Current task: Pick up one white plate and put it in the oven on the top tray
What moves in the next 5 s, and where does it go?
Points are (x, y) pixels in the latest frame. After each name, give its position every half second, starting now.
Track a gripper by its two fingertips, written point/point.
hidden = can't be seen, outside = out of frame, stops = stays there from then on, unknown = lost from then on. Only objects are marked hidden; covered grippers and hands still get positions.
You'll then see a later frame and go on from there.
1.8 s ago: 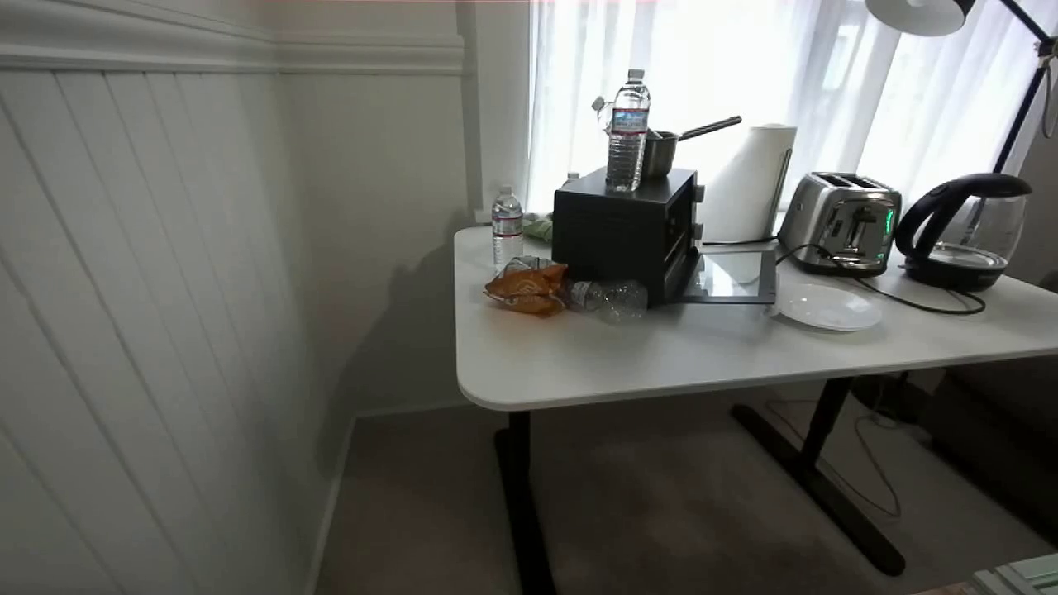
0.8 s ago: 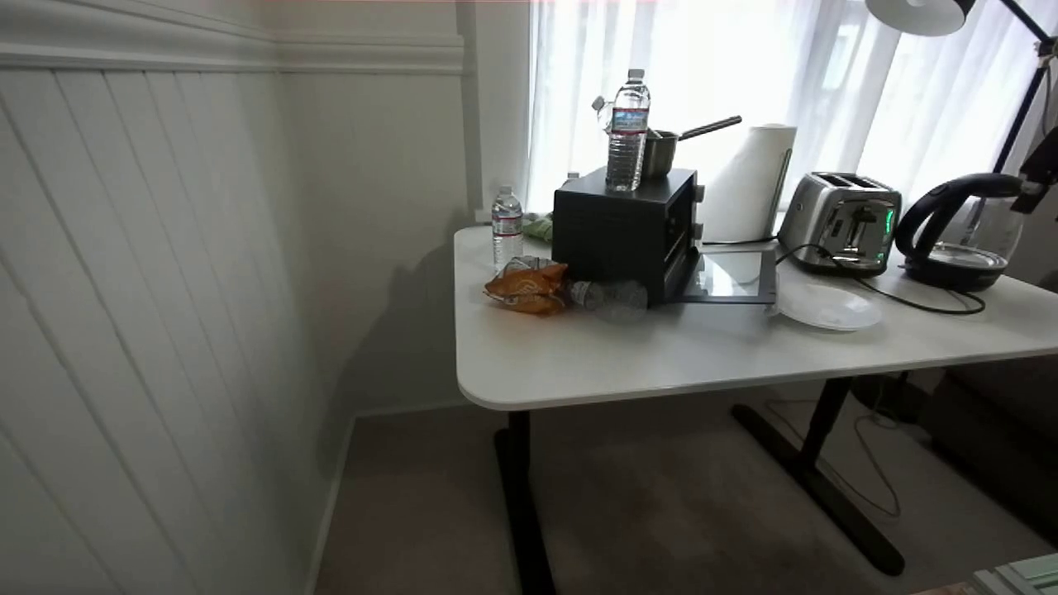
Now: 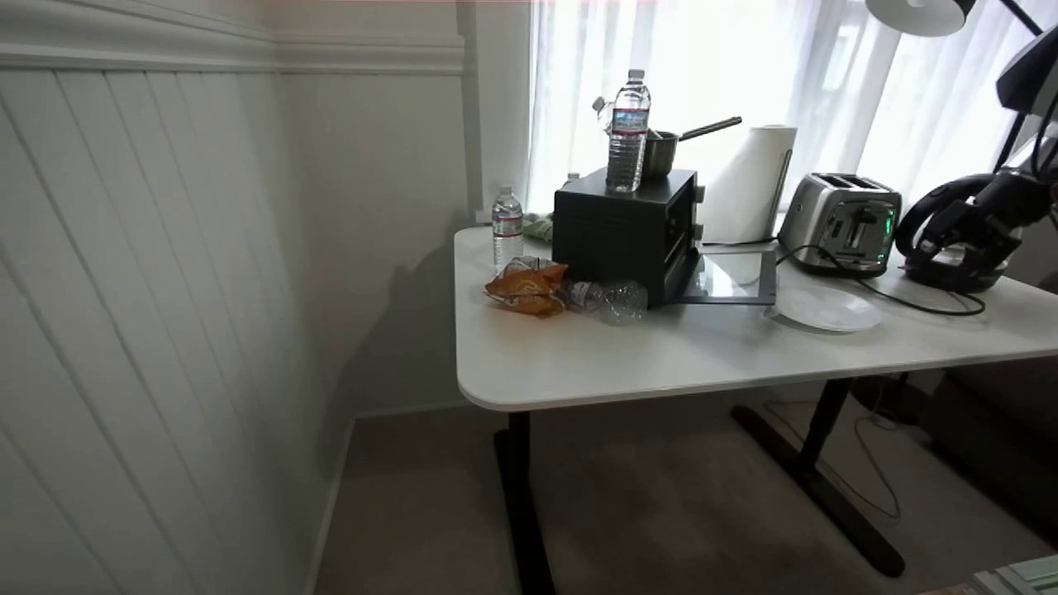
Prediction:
gripper: (948, 283)/(917, 265) (942, 285)/(912, 267) (927, 288)/(898, 269) (902, 299)/(877, 275) (868, 304)/(853, 289) (852, 306)/(844, 298) (847, 300)/(844, 297) (849, 301)/(844, 296) (855, 299)/(853, 297) (857, 297)/(855, 295) (861, 291)/(859, 289)

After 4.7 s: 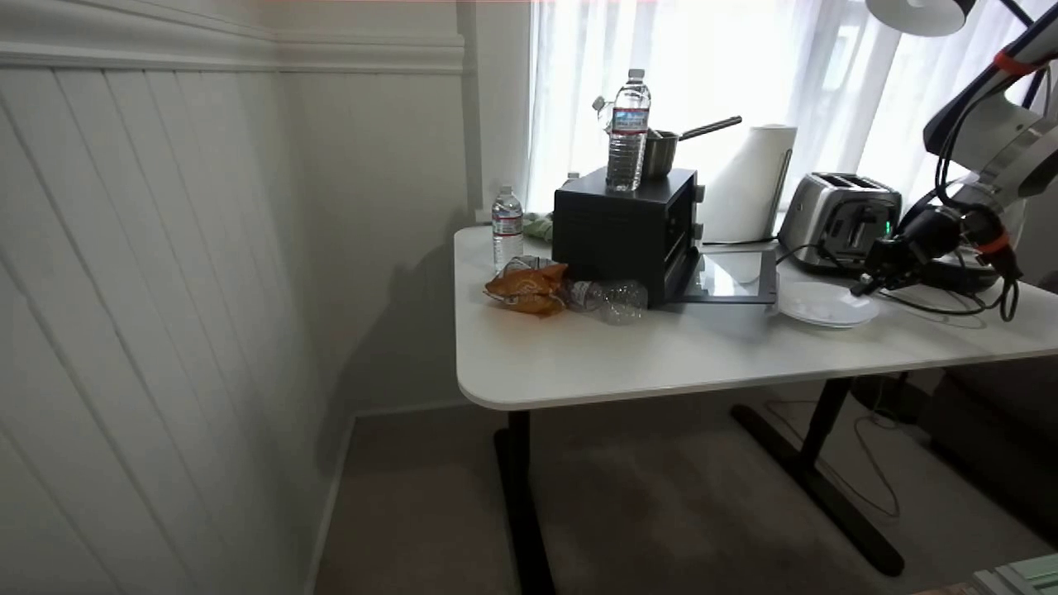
white plate: (825, 302) (833, 298) (851, 294) (877, 288) (898, 274) (869, 240) (810, 219) (750, 229) (699, 233) (668, 233) (647, 233)
gripper: (857, 296)/(855, 294) (866, 286)/(865, 284) (889, 275)/(888, 274) (916, 273)/(915, 272) (939, 262)/(938, 261) (915, 232)/(915, 230) (851, 215)/(851, 213) (787, 228)/(787, 226) (740, 234)/(739, 232) (709, 234)/(709, 232) (684, 233)/(684, 232)

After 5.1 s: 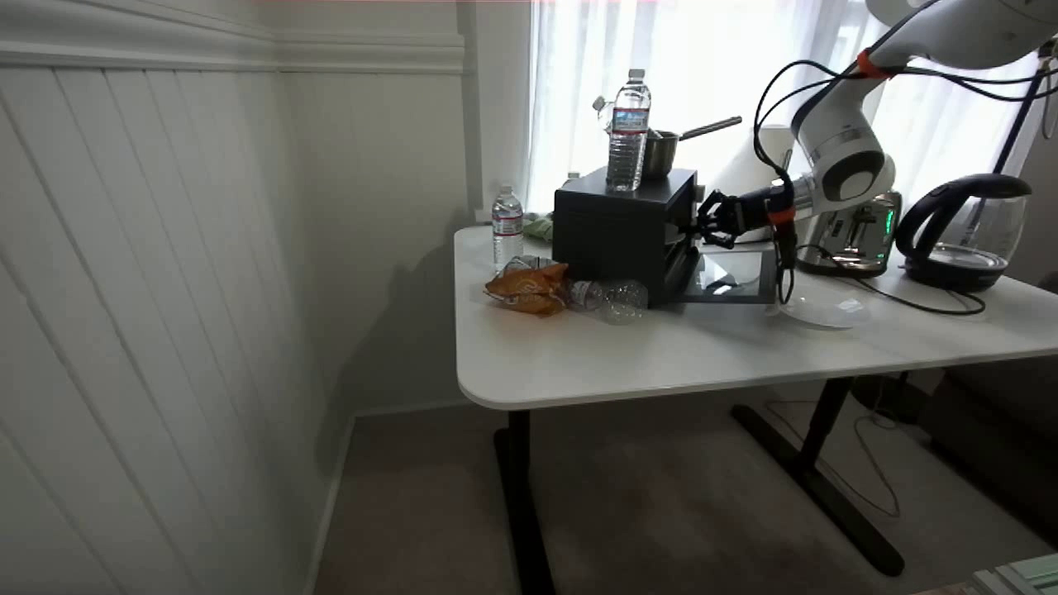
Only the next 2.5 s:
gripper: (681, 233)/(680, 232) (680, 245)/(675, 230) (686, 255)/(675, 222) (699, 255)/(683, 222) (739, 230)/(713, 203) (789, 219)/(748, 204)

